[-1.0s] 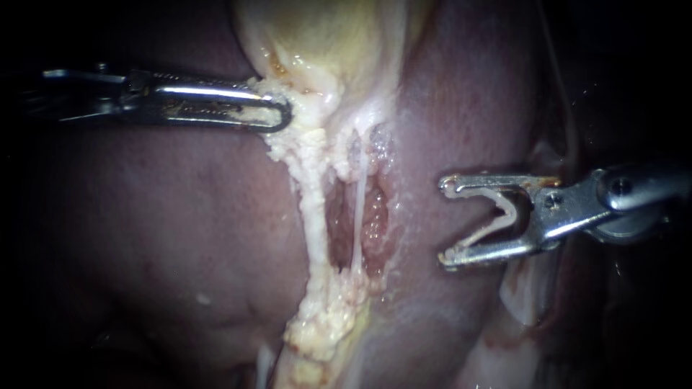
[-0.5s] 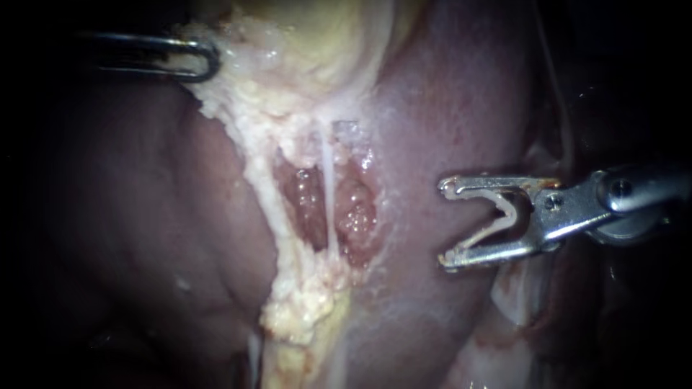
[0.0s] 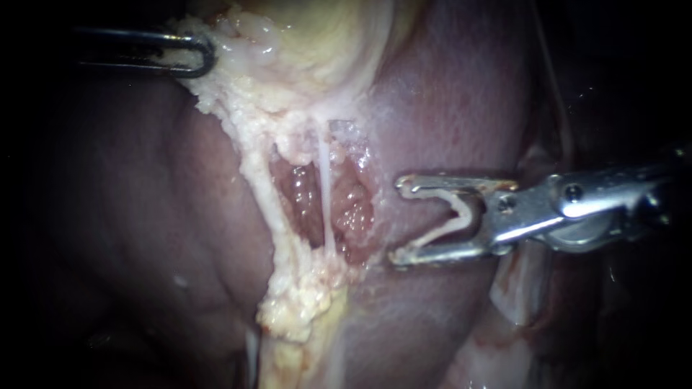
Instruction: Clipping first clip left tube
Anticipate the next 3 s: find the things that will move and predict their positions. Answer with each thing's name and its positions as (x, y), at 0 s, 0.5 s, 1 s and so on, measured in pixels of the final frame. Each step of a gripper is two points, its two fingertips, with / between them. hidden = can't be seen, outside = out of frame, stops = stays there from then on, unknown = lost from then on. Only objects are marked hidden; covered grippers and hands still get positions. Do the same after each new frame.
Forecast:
white surgical clip: (438, 224) (334, 245) (305, 245) (283, 256) (263, 278) (251, 295) (249, 291)
right gripper: (396, 185)/(389, 259) (301, 218)/(291, 283) (277, 215)/(265, 279) (263, 227)/(241, 292) (237, 252)/(219, 316) (211, 277)/(206, 325) (210, 281)/(204, 308)

